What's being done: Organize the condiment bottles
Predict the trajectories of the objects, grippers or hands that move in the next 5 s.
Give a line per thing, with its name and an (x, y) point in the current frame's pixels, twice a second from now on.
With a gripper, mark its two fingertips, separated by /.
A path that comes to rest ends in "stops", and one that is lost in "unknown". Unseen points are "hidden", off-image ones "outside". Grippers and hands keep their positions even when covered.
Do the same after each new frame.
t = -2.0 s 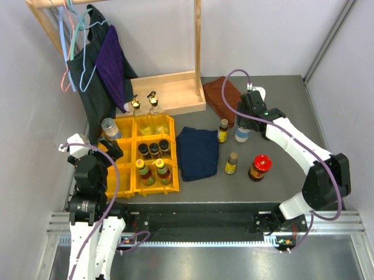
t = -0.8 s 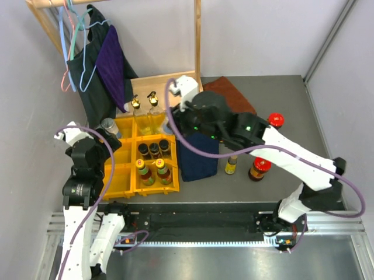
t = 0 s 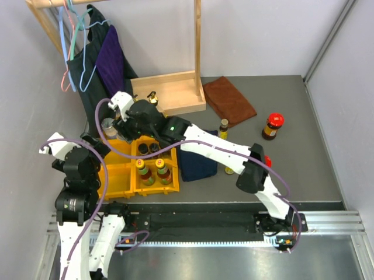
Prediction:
robot's left gripper: (81, 157)/(98, 140) (79, 157)/(98, 140) (79, 157)/(98, 141) (80, 158)/(99, 142) (80, 158)/(99, 142) (80, 158)/(99, 142) (78, 158)/(97, 142) (71, 159)/(89, 141) (78, 154)/(99, 140) (111, 140)/(132, 136) (133, 134)/(149, 133)
robot's right gripper: (119, 133)/(128, 122) (123, 130)/(131, 120) (122, 126)/(130, 116) (122, 129)/(130, 120) (122, 130)/(129, 121) (119, 129)/(130, 116) (117, 131)/(129, 117) (114, 124)/(127, 109) (139, 123)/(157, 105) (206, 131)/(229, 123) (236, 148)/(259, 148)

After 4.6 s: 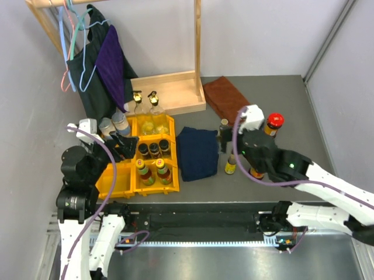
small yellow-label bottle: (231, 164) (231, 164) (231, 164) (231, 164) (232, 164) (232, 164) (232, 164) (216, 152) (180, 146) (140, 144) hidden
robot's left gripper: (118, 139)/(137, 137) (136, 133)/(151, 132) (180, 142)/(196, 150) (209, 146)/(227, 158) (223, 146)/(241, 158) (232, 152)/(243, 159) (232, 152)/(239, 155) (223, 147)/(229, 150) (178, 128)/(186, 130) (131, 134)/(140, 133) (118, 137)/(126, 135)
robot's right gripper: (218, 136)/(241, 131) (237, 149)/(259, 149) (237, 150)/(259, 152) (256, 153)/(278, 159) (267, 157)/(288, 165) (268, 160)/(288, 167) (266, 161)/(287, 168) (267, 161)/(287, 168) (263, 161)/(284, 167) (262, 161)/(282, 166) (260, 161)/(281, 166)

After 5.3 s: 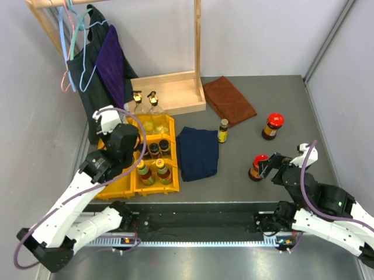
robot's left gripper: (111, 135)/(119, 133) (113, 143)/(120, 140) (116, 147)/(122, 144) (115, 150)/(126, 143) (110, 141)/(129, 130) (131, 122)/(150, 118) (170, 125)/(190, 129) (197, 126)/(218, 133) (215, 121)/(234, 129) (218, 117)/(236, 122) (219, 119)/(233, 123)

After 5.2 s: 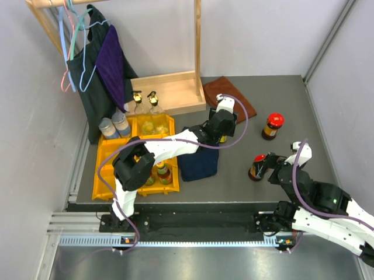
small yellow-label bottle: (223, 131) (223, 131) (220, 128) (198, 118) hidden hidden hidden hidden hidden hidden hidden
robot's left gripper: (219, 121)/(232, 124) (220, 124)/(226, 125) (217, 119)/(224, 121) (189, 107)/(197, 109) (141, 122)/(149, 121) (112, 131)/(119, 128) (100, 132)/(106, 128) (97, 144)/(103, 140) (100, 149)/(106, 145) (107, 153)/(113, 149) (109, 155)/(114, 151)
robot's right gripper: (256, 162)/(277, 165) (256, 162)/(278, 165) (256, 162)/(278, 165) (256, 162)/(278, 165) (257, 162)/(278, 165) (256, 162)/(278, 165) (256, 162)/(277, 165) (253, 163)/(275, 166) (236, 161)/(259, 160) (234, 158)/(257, 158) (237, 157)/(259, 158)

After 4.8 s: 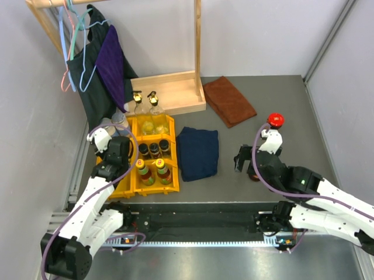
robot's left gripper: (110, 156)/(115, 152) (107, 158)/(118, 149) (101, 157)/(117, 142) (102, 152)/(120, 139) (114, 137)/(131, 129) (121, 136)/(134, 130) (121, 138)/(132, 133) (122, 137)/(126, 136) (116, 140)/(122, 137) (113, 143)/(118, 141) (116, 145)/(122, 142)
robot's right gripper: (236, 157)/(258, 158) (239, 158)/(261, 159) (243, 161)/(266, 162) stops

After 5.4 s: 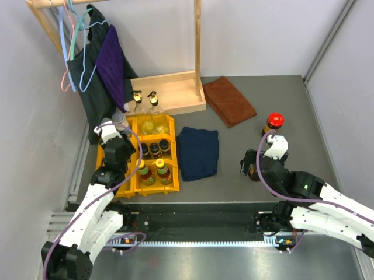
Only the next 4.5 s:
red-lidded sauce jar: (259, 168) (259, 168) (259, 168) (258, 168) (254, 166) (223, 145) (177, 138) (152, 143) (130, 163) (121, 174)
robot's left gripper: (117, 145)/(128, 141) (111, 137)/(131, 129) (107, 139)/(128, 131) (100, 153)/(120, 143) (98, 156)/(118, 144) (97, 150)/(118, 139) (95, 131)/(116, 117) (74, 127)/(87, 107) (70, 140)/(80, 119) (66, 151)/(71, 129)
robot's right gripper: (242, 161)/(265, 162) (244, 161)/(267, 163) (255, 152)/(278, 158) (250, 161)/(270, 166) (251, 162)/(266, 165) (222, 139)/(238, 135) (170, 135)/(182, 123) (150, 142)/(160, 128) (120, 166)/(126, 150) (116, 177)/(120, 161)

